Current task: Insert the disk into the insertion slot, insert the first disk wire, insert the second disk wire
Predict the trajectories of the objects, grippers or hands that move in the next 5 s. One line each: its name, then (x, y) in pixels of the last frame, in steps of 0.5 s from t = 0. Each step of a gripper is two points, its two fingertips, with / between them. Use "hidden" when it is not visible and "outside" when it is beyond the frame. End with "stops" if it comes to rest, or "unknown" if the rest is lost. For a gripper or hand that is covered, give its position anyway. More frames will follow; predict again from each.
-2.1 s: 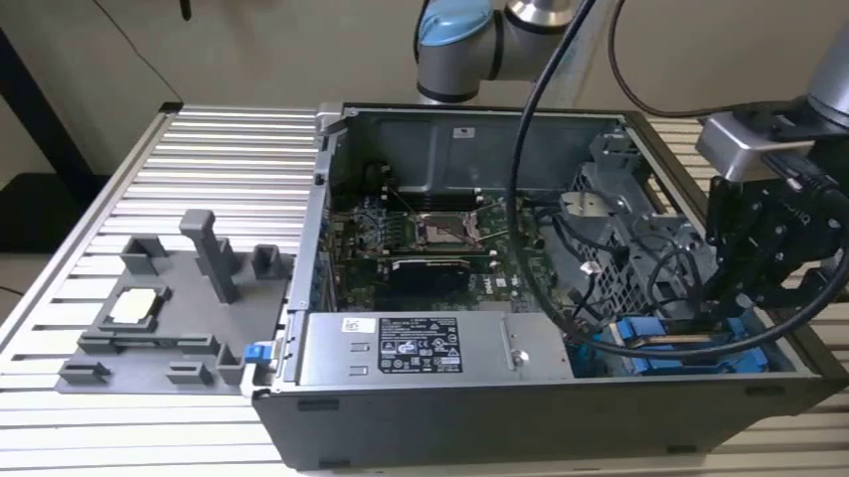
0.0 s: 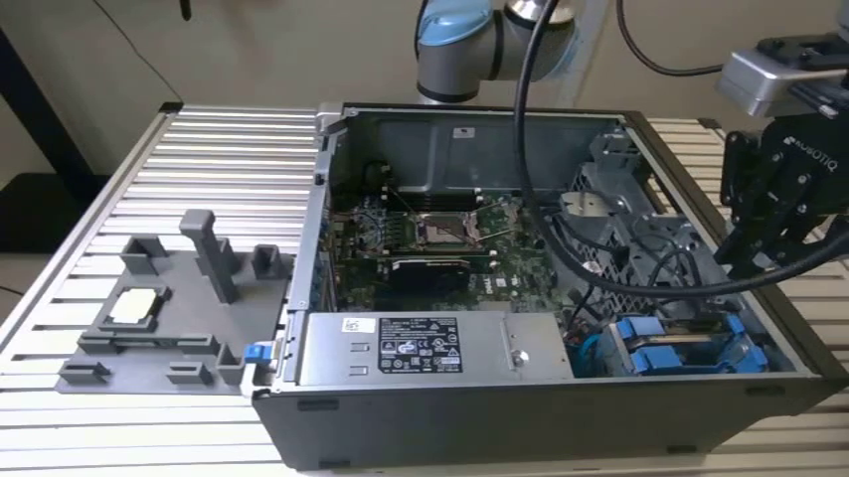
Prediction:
gripper: (726, 256)/(738, 270) (713, 240)/(725, 253) (708, 233)/(719, 246) (690, 234)/(701, 247) (667, 234)/(677, 247) (644, 234)/(654, 248) (627, 235)/(636, 248) (626, 235)/(634, 248) (622, 234)/(631, 247) (620, 237)/(629, 251) (617, 241)/(627, 255)

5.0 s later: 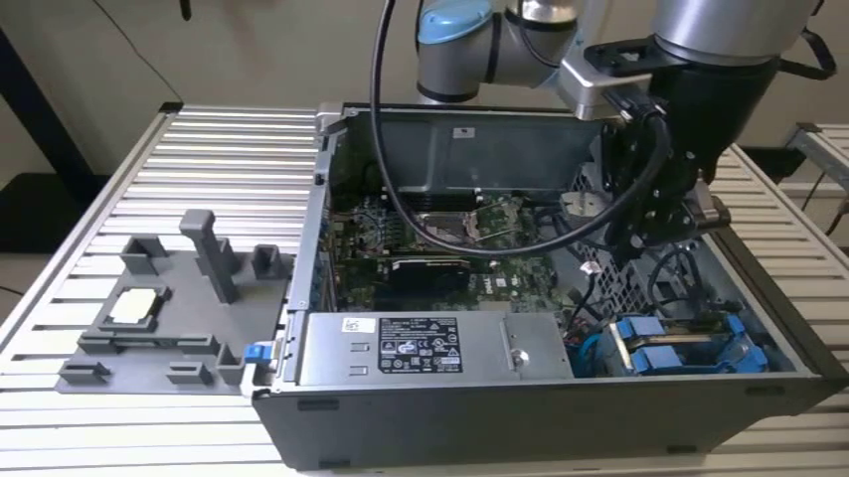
black disk cable: (585, 240) (585, 240) (585, 240) (586, 238) (586, 237) (587, 237) (589, 237) (599, 242) (608, 247) (618, 252) (628, 256)
gripper: (617, 241)/(627, 255) (616, 244)/(626, 257) (616, 245)/(626, 258) (617, 246)/(625, 257) (618, 248)/(623, 254) (619, 249)/(623, 254) (623, 250)/(627, 255) (636, 259)/(640, 265) (652, 273)/(656, 279) (669, 288)/(674, 294) (682, 301)/(687, 308)

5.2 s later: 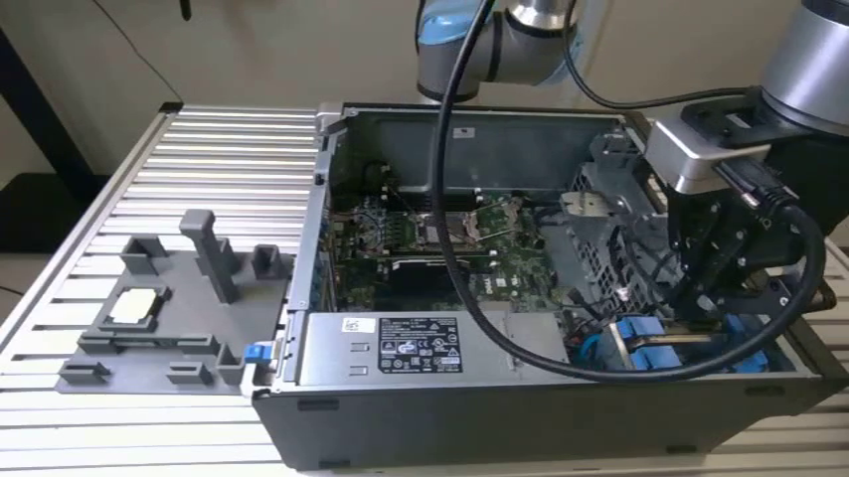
gripper: (684, 303)/(689, 309) (679, 295)/(683, 301) (679, 288)/(683, 295) (681, 290)/(685, 296) (686, 290)/(690, 297) (695, 292)/(699, 299) (705, 296)/(710, 302) (704, 296)/(708, 302) (703, 296)/(707, 303) (699, 298)/(703, 305) (696, 302)/(700, 308)

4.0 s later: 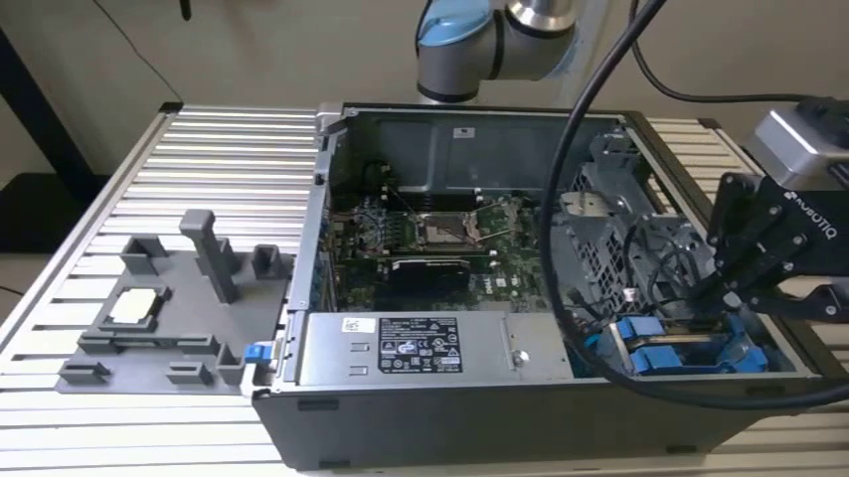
gripper: (703, 296)/(707, 303) (699, 298)/(703, 305) (696, 302)/(700, 308) (693, 305)/(697, 312) stops

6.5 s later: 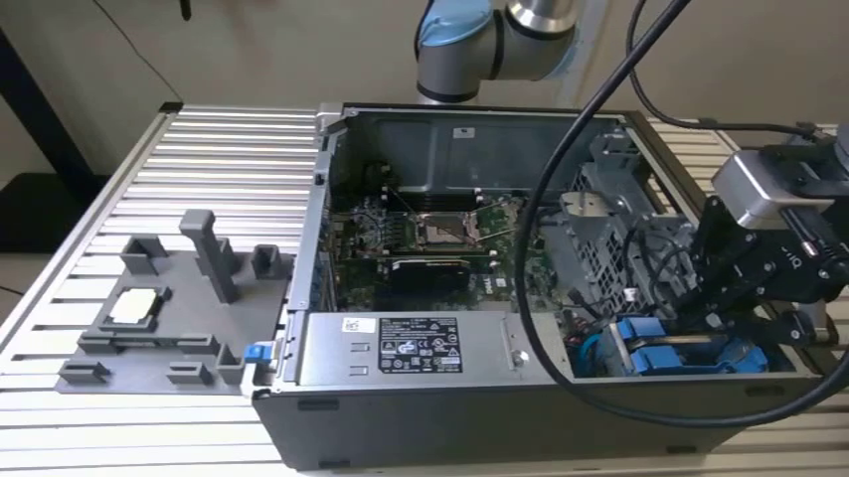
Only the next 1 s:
gripper: (685, 308)/(693, 322) (695, 296)/(703, 311) (709, 280)/(717, 295)

